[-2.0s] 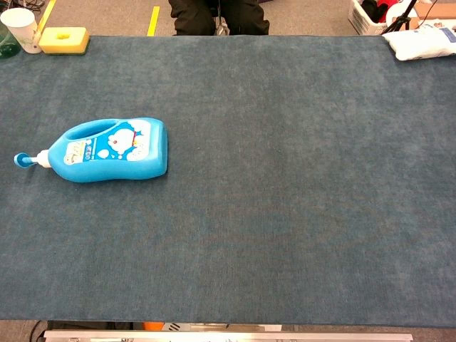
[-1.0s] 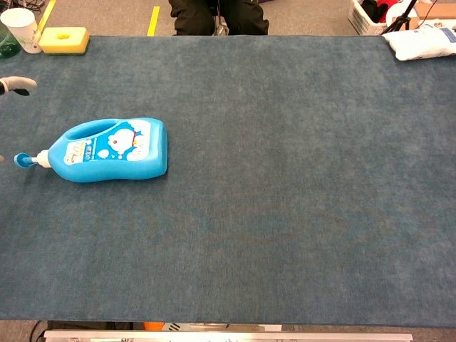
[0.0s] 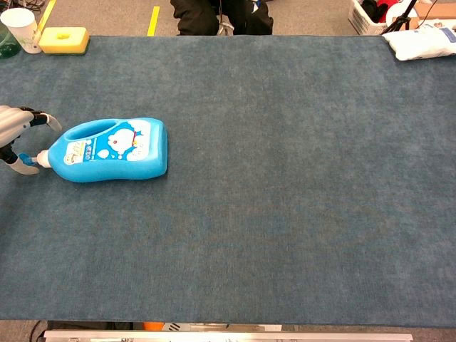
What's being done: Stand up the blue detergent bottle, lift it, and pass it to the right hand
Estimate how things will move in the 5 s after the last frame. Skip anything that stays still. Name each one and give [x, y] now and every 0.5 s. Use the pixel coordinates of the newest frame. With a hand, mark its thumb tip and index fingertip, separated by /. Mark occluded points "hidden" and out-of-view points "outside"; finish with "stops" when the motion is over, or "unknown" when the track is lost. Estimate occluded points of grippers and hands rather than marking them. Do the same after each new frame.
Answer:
blue detergent bottle: [105, 151] [107, 149] [113, 147] [117, 142] [114, 136] [106, 133] [104, 118] [103, 117] [106, 118] [107, 118] [114, 115]
left hand: [38, 171]/[60, 129] [45, 166]/[56, 139] [53, 160]/[57, 141] [53, 148]/[57, 132] [41, 123]/[46, 110] [29, 101]/[35, 90] [33, 76]/[36, 64] [43, 69]/[46, 59] [54, 68]/[57, 58] [52, 62]/[53, 45] [66, 54]/[87, 14]
right hand: outside outside outside outside outside outside [432, 50]/[423, 0] [406, 51]/[401, 0] [406, 51]/[400, 0] [416, 51]/[396, 0] [425, 53]/[401, 0]

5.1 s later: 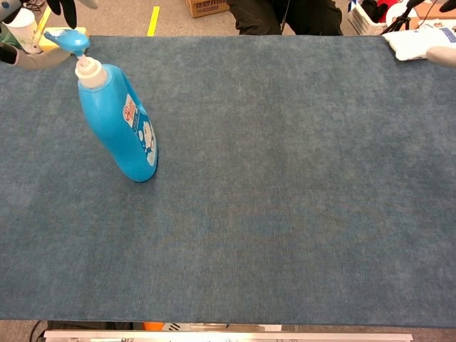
blue detergent bottle: [115, 115] [120, 115] [119, 115] [118, 115] [118, 115] [118, 115] [121, 115] [128, 110] [129, 107] [126, 108] [120, 109]
left hand: [70, 52]/[96, 6] [61, 54]/[84, 0] [31, 82]/[55, 3] [29, 107]/[56, 18] [58, 130]/[83, 43] [93, 135]/[111, 57] [117, 131]/[128, 53] [129, 124]/[136, 47] [125, 110]/[131, 32] [116, 94]/[124, 19] [124, 86]/[129, 39]
right hand: [427, 53]/[403, 0] [436, 52]/[412, 0] [434, 53]/[410, 0] [431, 52]/[406, 0] [433, 51]/[409, 0] [440, 51]/[417, 0] [447, 51]/[424, 0] [450, 53]/[427, 0] stops

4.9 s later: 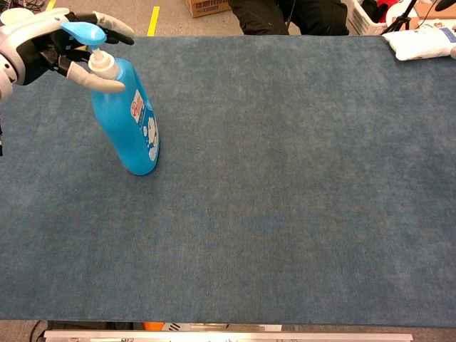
blue detergent bottle: [123, 108] [112, 113] [100, 100] [102, 86] [108, 76] [115, 87] [128, 92] [138, 92] [147, 91] [151, 91] [151, 88]
left hand: [124, 88]/[133, 34] [123, 80]/[110, 59] [107, 63]/[92, 43] [95, 36]/[82, 17] [84, 19]/[75, 1] [84, 32]/[80, 3] [93, 36]/[92, 3] [105, 34]/[103, 2] [115, 32]/[113, 1] [122, 32]/[119, 1] [123, 29]/[121, 1]
right hand: [451, 52]/[429, 0] [452, 51]/[430, 0] [442, 48]/[418, 0] [400, 56]/[372, 0] [349, 63]/[315, 7] [308, 74]/[269, 20] [265, 82]/[226, 28] [229, 83]/[193, 21] [203, 84]/[173, 18] [189, 80]/[171, 18] [191, 61]/[177, 23]

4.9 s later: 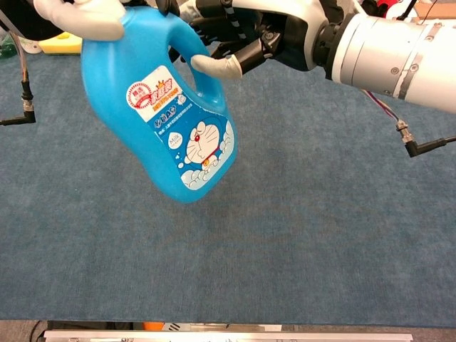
blue detergent bottle: [152, 88] [148, 87] [150, 87] [150, 85] [152, 82] [152, 84] [157, 85] [172, 88] [176, 87] [177, 84] [177, 77]
left hand: [123, 31]/[121, 1] [122, 21]/[120, 0] [118, 20]/[118, 0] [116, 12]/[116, 0] [115, 7]/[117, 0] [119, 12]/[124, 0] [126, 24]/[137, 0] [131, 42]/[158, 0] [122, 33]/[150, 0] [111, 22]/[143, 0] [103, 12]/[135, 0]
right hand: [192, 61]/[177, 23] [187, 61]/[178, 24] [187, 56]/[177, 20] [180, 55]/[176, 18] [179, 48]/[178, 14] [182, 50]/[177, 16] [185, 53]/[181, 19] [190, 57]/[187, 22] [190, 53]/[183, 20] [190, 51]/[182, 19] [197, 44]/[181, 28]

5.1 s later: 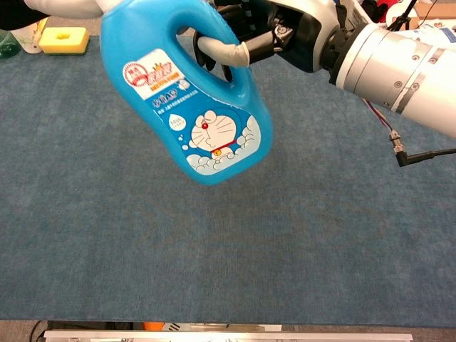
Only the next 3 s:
blue detergent bottle: [177, 75] [211, 55] [265, 36] [321, 24] [365, 16] [386, 12] [416, 9]
left hand: [102, 10]/[134, 0] [88, 3]/[122, 0] [67, 5]/[96, 0] [43, 56]/[56, 0] outside outside outside
right hand: [199, 43]/[180, 30] [233, 22]/[218, 9] [294, 4]/[281, 0] [356, 0]/[343, 0] [411, 0]/[395, 0] [435, 0]/[420, 0] outside

